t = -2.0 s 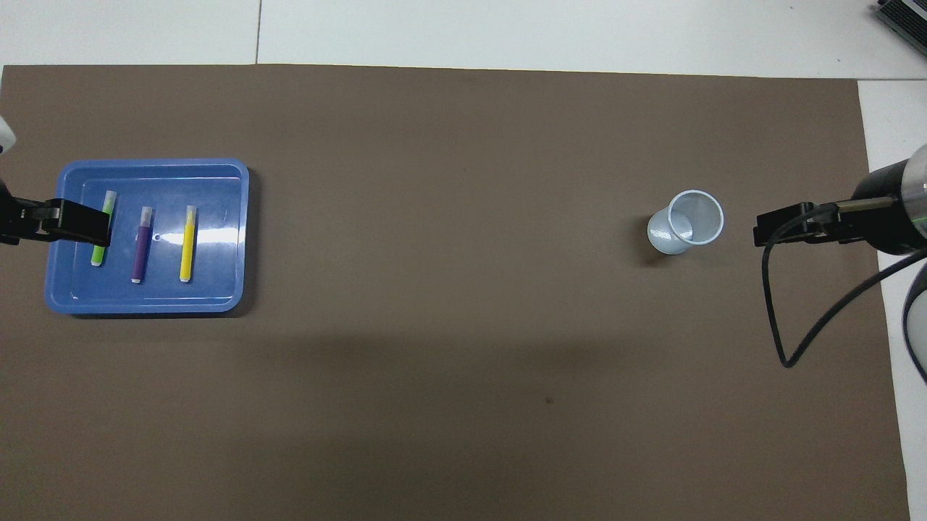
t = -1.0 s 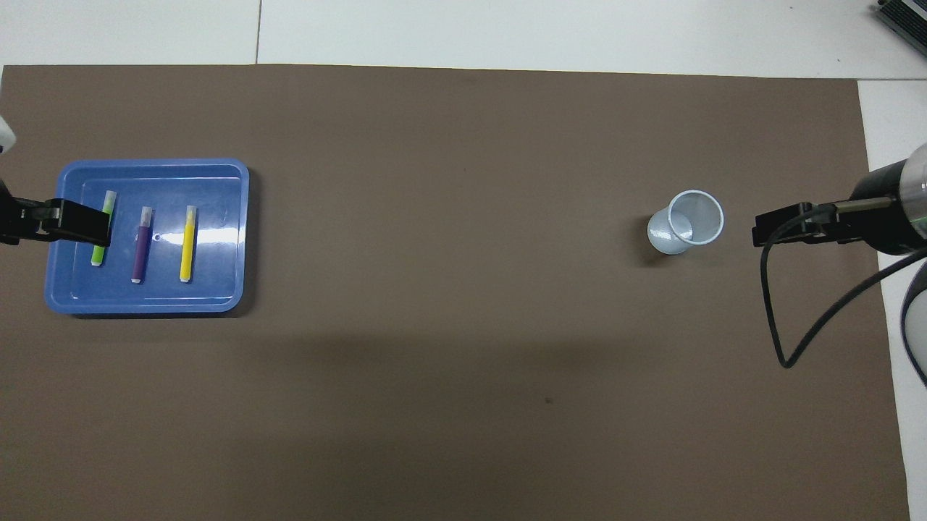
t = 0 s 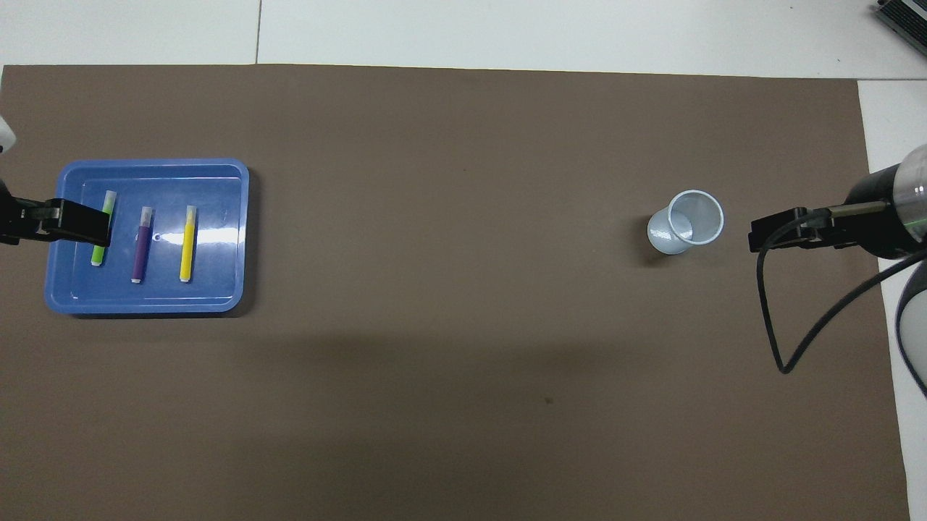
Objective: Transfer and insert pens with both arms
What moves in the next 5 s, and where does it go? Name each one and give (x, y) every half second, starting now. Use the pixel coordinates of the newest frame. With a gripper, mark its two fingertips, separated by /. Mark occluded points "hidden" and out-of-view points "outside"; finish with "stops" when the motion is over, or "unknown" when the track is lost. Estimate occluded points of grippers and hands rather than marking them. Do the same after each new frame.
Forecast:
robot's left gripper: (101, 235)/(15, 234) (101, 235)/(15, 234) (101, 235)/(15, 234) (102, 238)/(15, 236) (95, 255)/(11, 257) (98, 258)/(14, 258) (102, 252)/(19, 253) (81, 247)/(3, 251) (118, 229)/(52, 231) (156, 206)/(99, 208) (184, 191)/(137, 195)
robot's right gripper: (835, 240)/(756, 243) (830, 236)/(752, 242) (830, 234)/(752, 242) (822, 234)/(745, 241) (818, 235)/(742, 241) (814, 235)/(739, 240) (797, 232)/(724, 233) (784, 231)/(712, 231) (776, 234)/(704, 231) (753, 237)/(684, 231) (750, 238)/(681, 232)

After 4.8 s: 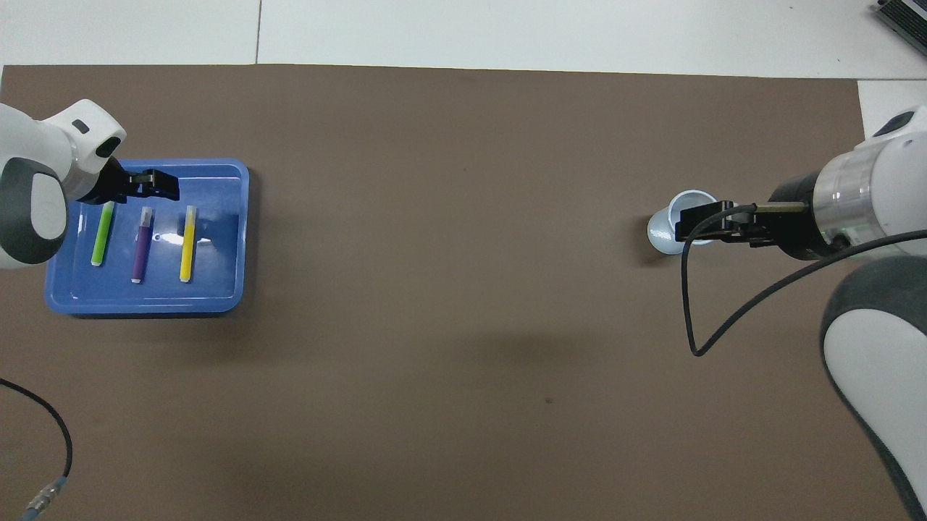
yellow pen: (188, 243) (188, 243) (188, 243) (189, 243) (190, 243) (187, 246) (230, 249) (282, 244) (327, 243) (375, 239) (410, 241)
robot's left gripper: (173, 193)/(123, 196) (195, 203)/(153, 207) (203, 219)/(166, 221) (198, 225)/(180, 227) (193, 226)/(184, 227) (191, 230)/(183, 231) (225, 228)/(216, 232) (267, 227)/(261, 234) (344, 233)/(340, 243) (374, 232)/(372, 243) (406, 238)/(405, 248)
robot's right gripper: (750, 239)/(681, 233) (750, 238)/(681, 232) (714, 238)/(650, 223) (676, 236)/(620, 207) (650, 238)/(597, 202) (625, 237)/(579, 189) (601, 238)/(563, 183) (560, 253)/(521, 198) (535, 255)/(496, 203) (496, 266)/(454, 223) (473, 261)/(433, 216)

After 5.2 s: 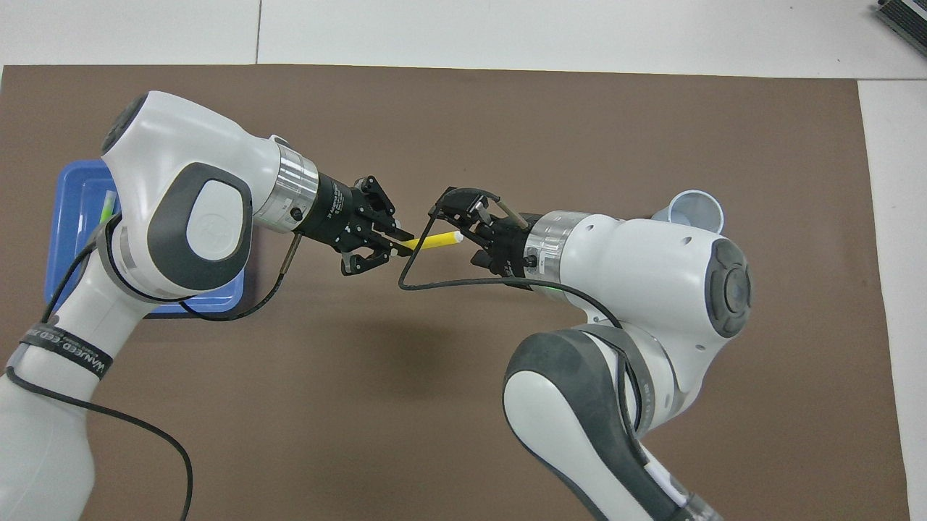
yellow pen: (420, 243) (424, 245) (424, 245) (424, 245) (424, 245) (422, 242) (423, 242) (497, 230) hidden (691, 207) (711, 200)
robot's left gripper: (408, 238)/(407, 249) (411, 241)/(410, 251) (412, 241)/(411, 251) (413, 240)/(411, 251) (413, 240)/(411, 251) (410, 237)/(409, 248) (411, 234)/(409, 252) (387, 212)/(372, 272) (347, 230)/(312, 280) (276, 229)/(225, 258) (213, 221)/(156, 233)
robot's right gripper: (474, 256)/(435, 212) (468, 250)/(437, 215) (453, 246)/(435, 223) (450, 247)/(430, 225) (453, 243)/(434, 224) (448, 238)/(441, 231) (450, 236)/(442, 229) (508, 223)/(498, 219) (603, 209)/(592, 212) (695, 184)/(685, 190) (731, 183)/(721, 189)

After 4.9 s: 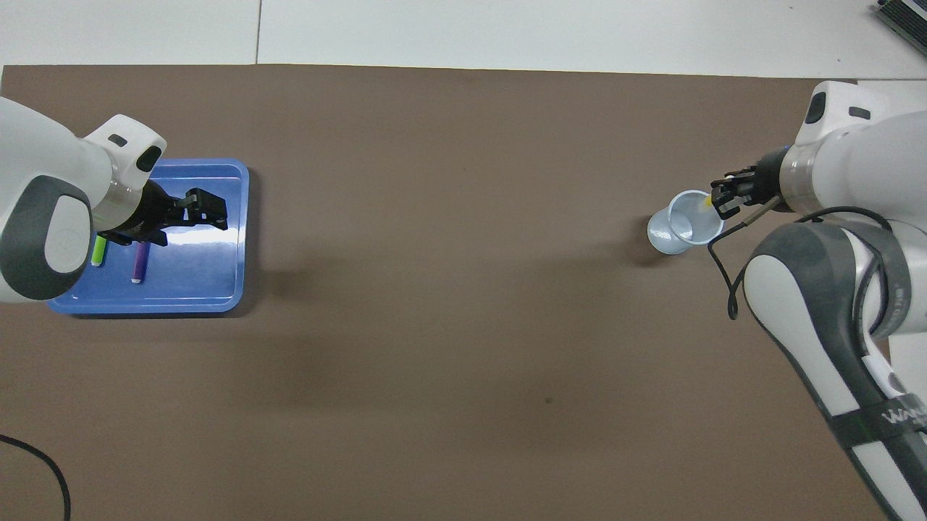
yellow pen: (714, 198) (700, 210) (692, 224) (691, 227) (691, 225) (693, 216) (691, 215) (685, 219) hidden hidden (685, 219)
purple pen: (142, 245) (142, 245) (142, 245) (142, 245) (142, 245) (142, 245) (142, 245) (142, 245) (148, 244) (164, 243) (180, 248)
robot's left gripper: (220, 222)/(164, 236) (183, 216)/(126, 224) (167, 204)/(113, 211) (154, 212)/(101, 213) (151, 213)/(102, 212) (154, 222)/(114, 220) (155, 233)/(119, 231) (153, 237)/(128, 236) (148, 237)/(139, 237) (149, 233)/(140, 233) (185, 238)/(177, 242)
robot's right gripper: (731, 182)/(721, 188) (712, 195)/(702, 201) (701, 213)/(692, 217) (699, 217)/(690, 221) (707, 215)/(684, 226) (725, 210)/(676, 232) (710, 206)/(657, 221) (651, 211)/(594, 214) (575, 233)/(521, 216) (506, 252)/(458, 217) (465, 266)/(422, 222)

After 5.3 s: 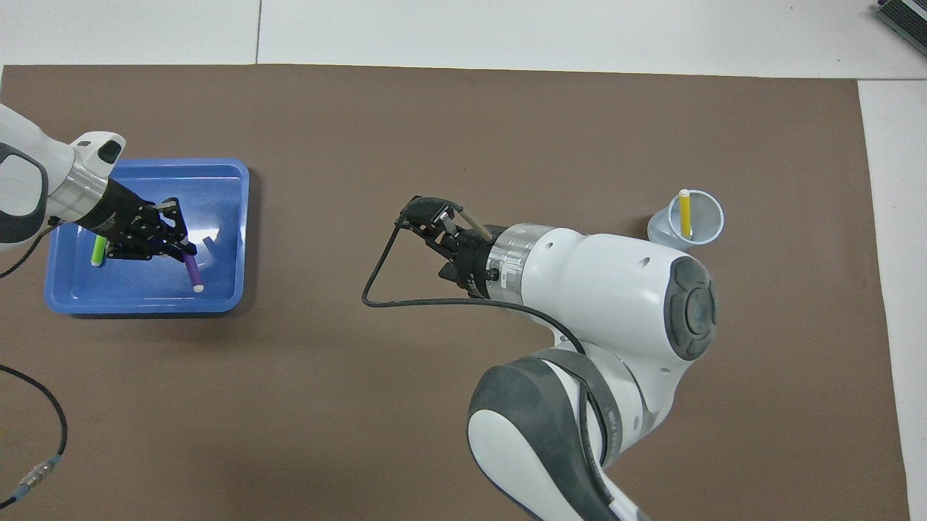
purple pen: (188, 256) (213, 253) (280, 244) (330, 245) (389, 257) (398, 256) stops
robot's left gripper: (190, 249)/(182, 254) (220, 243)/(214, 251) (280, 239)/(275, 249) (333, 238)/(330, 248) (393, 251)/(390, 262) (399, 250)/(396, 261) (399, 251)/(396, 261) (399, 251)/(396, 262) (398, 251)/(395, 262) (398, 251)/(395, 262) (395, 229)/(384, 271)
robot's right gripper: (444, 268)/(403, 221) (439, 267)/(400, 220) (439, 267)/(400, 220) (426, 259)/(394, 211) (399, 267)/(371, 232) (418, 258)/(385, 226) (429, 250)/(404, 224) (422, 257)/(400, 235) (415, 251)/(407, 243) stops

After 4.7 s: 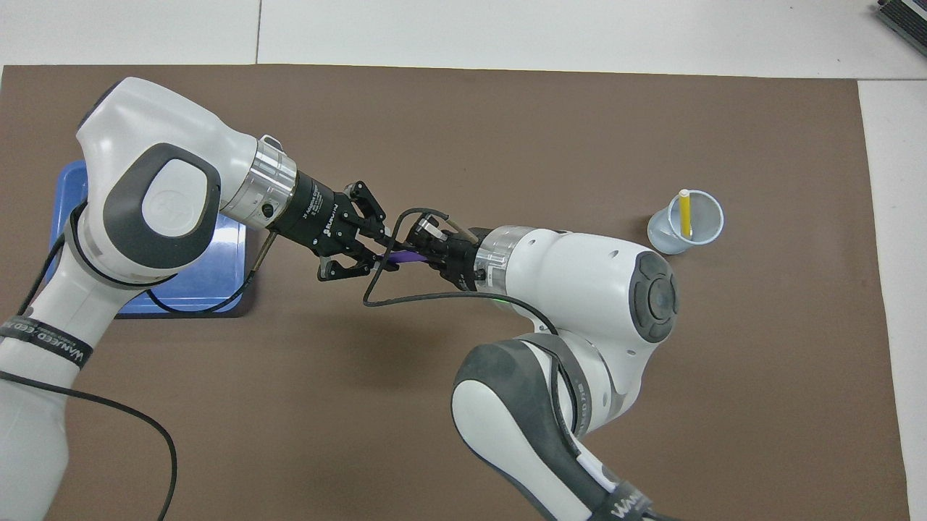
purple pen: (401, 256) (403, 258) (494, 240) (560, 228) (653, 197) (705, 180) (685, 201) (671, 212) (689, 204) (686, 214) (678, 220)
robot's left gripper: (398, 250)/(395, 263) (382, 217)/(367, 276) (343, 229)/(303, 276) (287, 256)/(234, 281) (214, 232)/(158, 240) (163, 228)/(108, 230) (134, 219)/(79, 215) (125, 219)/(75, 213) (128, 216)/(85, 210) (127, 220)/(84, 215) (124, 227)/(93, 223)
robot's right gripper: (415, 251)/(407, 243) (416, 251)/(408, 244) (501, 229)/(492, 225) (584, 207)/(573, 210) (683, 168)/(672, 175) (711, 150)/(701, 158) (691, 174)/(682, 181) (677, 183)/(669, 190) (697, 177)/(689, 184) (693, 190)/(685, 196) (705, 185)/(671, 207)

